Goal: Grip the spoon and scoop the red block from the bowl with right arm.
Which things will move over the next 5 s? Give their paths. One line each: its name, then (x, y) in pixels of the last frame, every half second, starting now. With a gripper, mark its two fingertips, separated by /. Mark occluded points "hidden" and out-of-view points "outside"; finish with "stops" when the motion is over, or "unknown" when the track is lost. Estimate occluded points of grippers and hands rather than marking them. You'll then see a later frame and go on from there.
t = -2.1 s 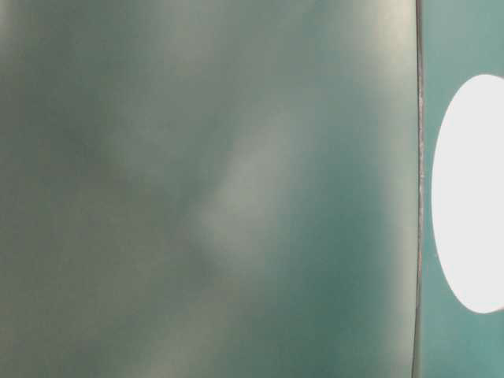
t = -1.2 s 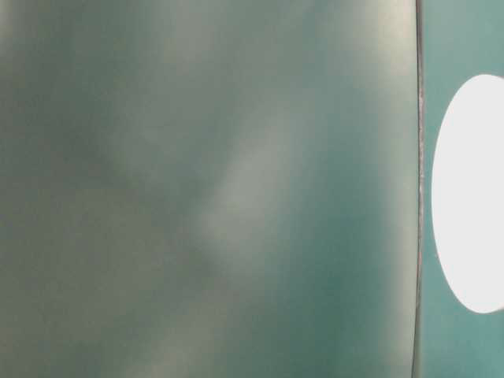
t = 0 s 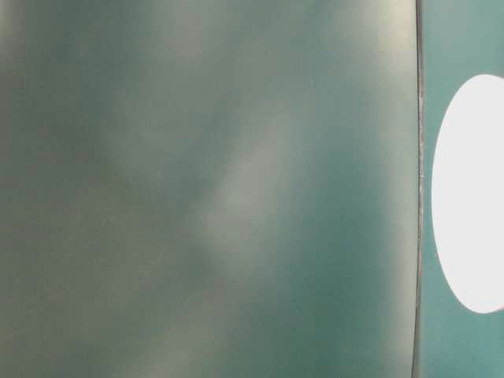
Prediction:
red plastic spoon: hidden hidden (372, 6) (278, 38) (284, 40) (334, 69) (402, 93) (448, 98) (463, 134) (457, 160) (448, 183)
black robot gripper: outside outside outside (264, 6)/(261, 14) (266, 15)/(259, 24) (312, 47)/(305, 57) (380, 76)/(375, 86) (430, 82)/(426, 93) (446, 119)/(442, 129) (442, 146)/(438, 154) (436, 169)/(432, 176)

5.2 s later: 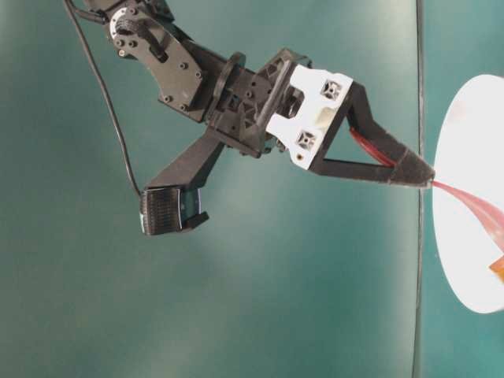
red plastic spoon: (445, 191) (441, 190) (436, 189) (436, 190) (440, 191) (460, 179) (455, 154) (447, 140) (457, 137) (468, 134) (448, 132)
orange-red block: (502, 271) (496, 275) (489, 279) (484, 281) (487, 275) hidden (468, 229) (472, 225) (478, 218) (488, 212) (467, 209)
black robot gripper: (433, 177)/(429, 184) (428, 176)/(424, 182) (422, 174)/(418, 179) (421, 173)/(417, 178) (428, 174)/(424, 180) (450, 162)/(446, 168) (445, 134)/(439, 141) (438, 118)/(430, 125) (450, 116)/(441, 121) (463, 114)/(453, 117) (441, 112)/(432, 115)

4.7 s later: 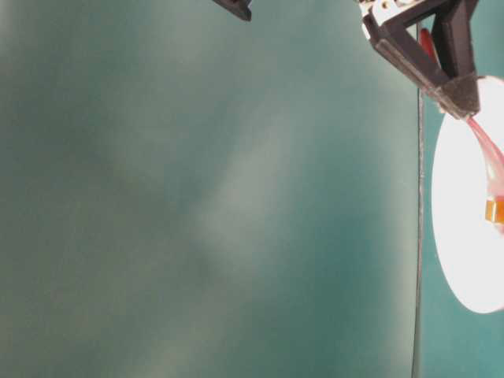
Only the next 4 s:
red plastic spoon: (476, 132) (426, 131) (368, 129) (306, 126) (299, 129) (291, 132) (272, 138) (267, 139) (269, 140)
orange-red block: (498, 211) (443, 207) (385, 203) (324, 199) (317, 201) (310, 204) (289, 209) stops
black robot gripper: (472, 114)/(462, 117) (417, 110)/(408, 114) (357, 106)/(350, 110) (292, 102)/(288, 106) (284, 105)/(279, 110) (276, 109)/(271, 113) (259, 115)/(253, 118) (254, 117)/(247, 120) (254, 117)/(247, 120)

